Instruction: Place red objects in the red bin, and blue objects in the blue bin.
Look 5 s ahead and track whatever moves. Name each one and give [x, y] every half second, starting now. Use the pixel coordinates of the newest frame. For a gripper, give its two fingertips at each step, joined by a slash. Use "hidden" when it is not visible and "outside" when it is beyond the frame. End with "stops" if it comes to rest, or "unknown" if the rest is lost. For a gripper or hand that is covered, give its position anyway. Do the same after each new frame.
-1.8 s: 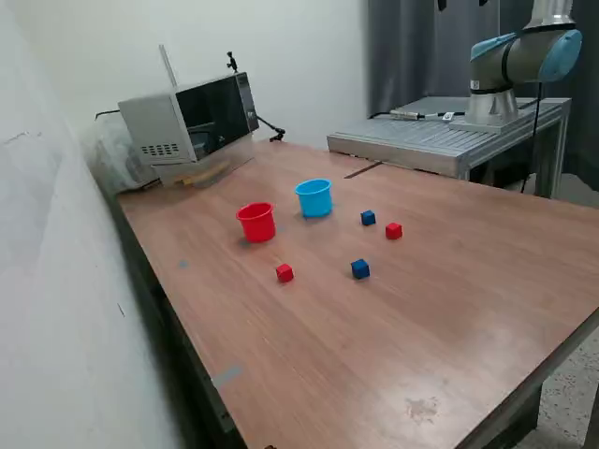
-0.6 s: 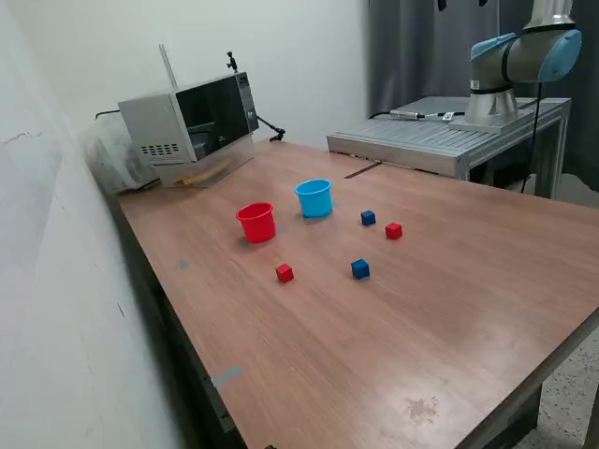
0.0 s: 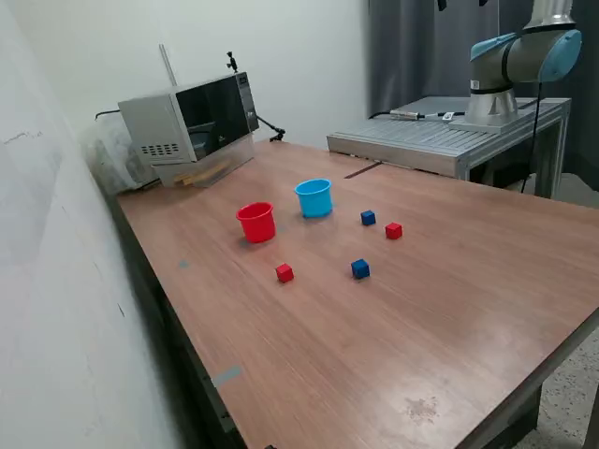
gripper: [443, 10]/[480, 5] [442, 9]/[479, 5] [428, 7]/[465, 3] [401, 7]/[437, 2] [381, 79]/[408, 81] [364, 146]/[383, 155] [359, 176]/[372, 189] [362, 191]/[374, 206] [364, 198]/[377, 213] [371, 213]/[376, 220] [364, 216]/[364, 216]

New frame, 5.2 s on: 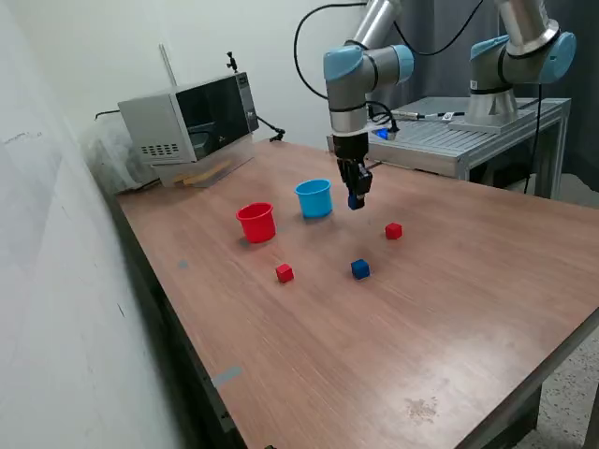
blue cube: [356, 201] [332, 174] [308, 173] hidden hidden hidden hidden hidden hidden hidden hidden
gripper: [359, 206]/[359, 206] [336, 177]/[336, 177] [310, 175]/[310, 175] [309, 176]/[309, 176] [312, 145]/[322, 155] [353, 84]/[377, 86] [370, 67]/[396, 64] [360, 167]/[382, 180] [364, 235]/[385, 257] [357, 251]/[378, 273] [361, 267]/[361, 267]

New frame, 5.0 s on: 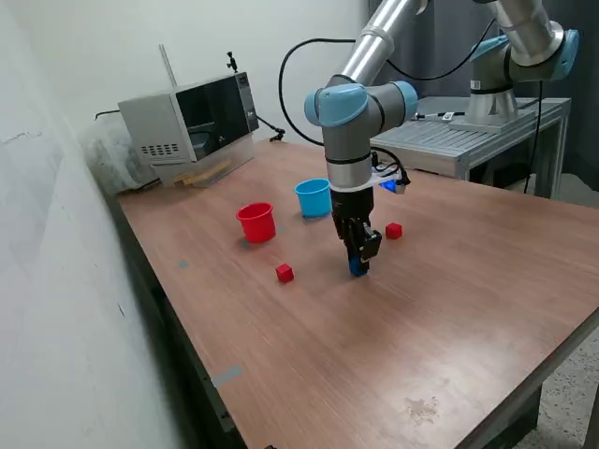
blue cube: [358, 267] [358, 253] [337, 196] [321, 151] hidden hidden hidden hidden hidden hidden hidden
gripper: [361, 267]/[361, 267] [361, 254]/[361, 254] [350, 169]/[350, 169] [318, 151]/[318, 151] [312, 163]/[312, 163] [312, 168]/[312, 168] [306, 151]/[316, 160] [334, 106]/[355, 111] [384, 113]/[420, 114] [381, 179]/[414, 185] [379, 208]/[409, 217]

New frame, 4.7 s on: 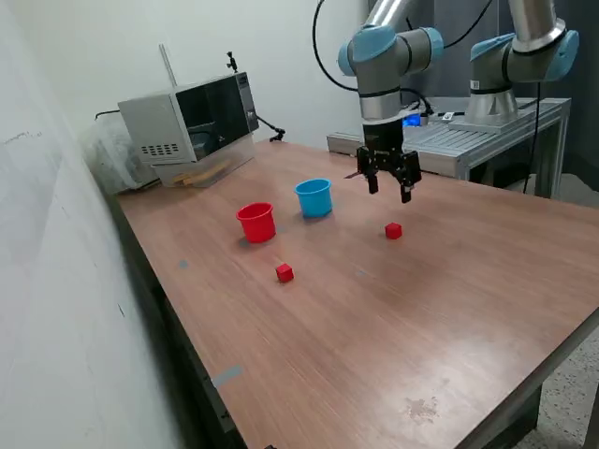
red cube: [393, 231] [393, 231] [393, 231] [396, 232] [397, 231] [397, 231] [397, 231] [396, 231] [384, 213] [353, 168] [305, 150]
gripper: [377, 193]/[407, 201] [382, 211]/[411, 221] [398, 224]/[398, 224] [400, 226]/[400, 226] [402, 226]/[402, 226] [385, 216]/[416, 226] [384, 217]/[415, 227] [394, 226]/[407, 230] [398, 229]/[398, 229] [380, 168]/[380, 168] [304, 146]/[304, 146]

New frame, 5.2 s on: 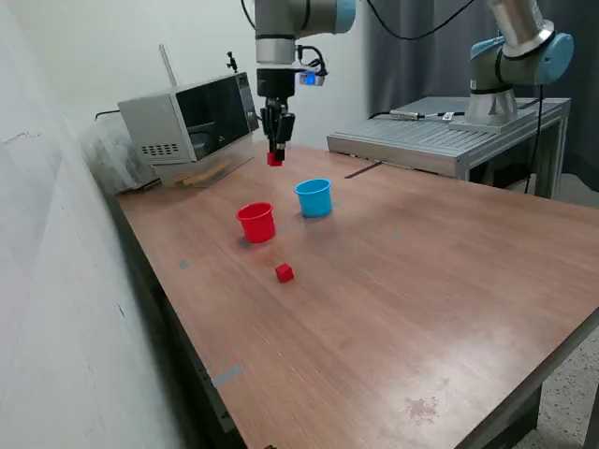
red cube: [275, 159] [253, 186] [254, 195] hidden hidden hidden hidden hidden hidden hidden hidden
gripper: [277, 159]/[277, 159] [254, 186]/[254, 186] [255, 195]/[255, 195] [254, 189]/[257, 196] [261, 135]/[271, 142] [312, 76]/[338, 76] [311, 95]/[338, 96] [289, 175]/[312, 185] [286, 221]/[308, 236] [284, 247]/[306, 264] [277, 257]/[298, 275]

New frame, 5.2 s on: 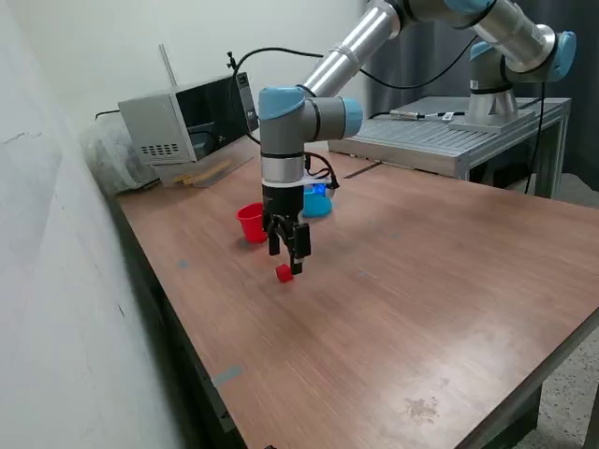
red cube: [285, 273] [285, 273] [285, 273] [285, 273] [283, 273] [284, 247] [273, 209] [255, 174] [254, 184] [254, 198] hidden
gripper: [276, 257]/[296, 274] [277, 258]/[297, 275] [276, 259]/[296, 277] [274, 261]/[294, 278] [281, 273]/[281, 273] [284, 264]/[284, 264] [280, 188]/[280, 188] [250, 165]/[250, 165] [252, 185]/[252, 185] [249, 198]/[249, 198] [245, 185]/[254, 198]

